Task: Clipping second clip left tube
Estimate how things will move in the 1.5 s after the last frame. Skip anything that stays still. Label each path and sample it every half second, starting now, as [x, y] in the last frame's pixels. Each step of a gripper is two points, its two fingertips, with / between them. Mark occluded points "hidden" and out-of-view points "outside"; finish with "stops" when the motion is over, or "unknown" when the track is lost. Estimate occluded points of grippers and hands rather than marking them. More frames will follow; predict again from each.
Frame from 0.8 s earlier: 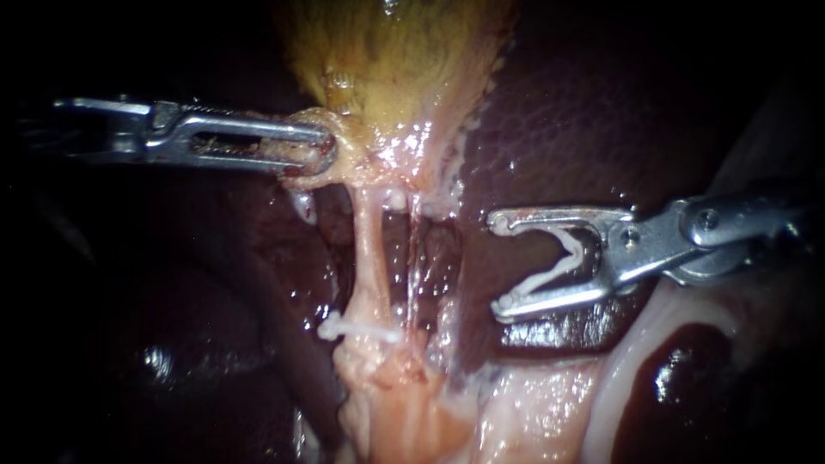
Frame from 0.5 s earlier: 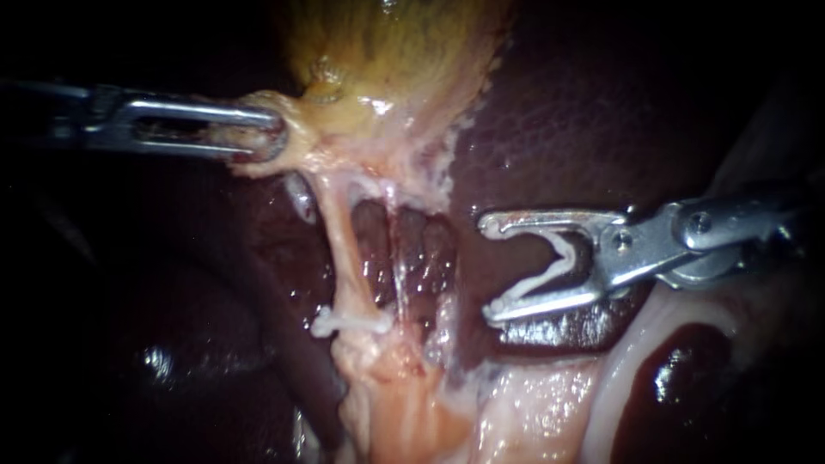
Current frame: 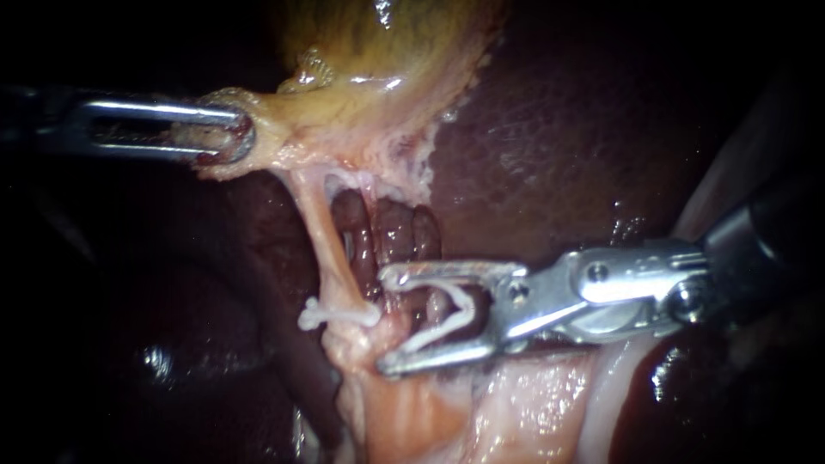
white surgical clip: [431, 316] [391, 288] [348, 308] [336, 334]
white surgical clip: [339, 313] [339, 313] [334, 322] [334, 333]
right gripper: [382, 275]/[380, 367] [348, 250]/[340, 335] [301, 273]/[299, 359] [285, 310]/[289, 380]

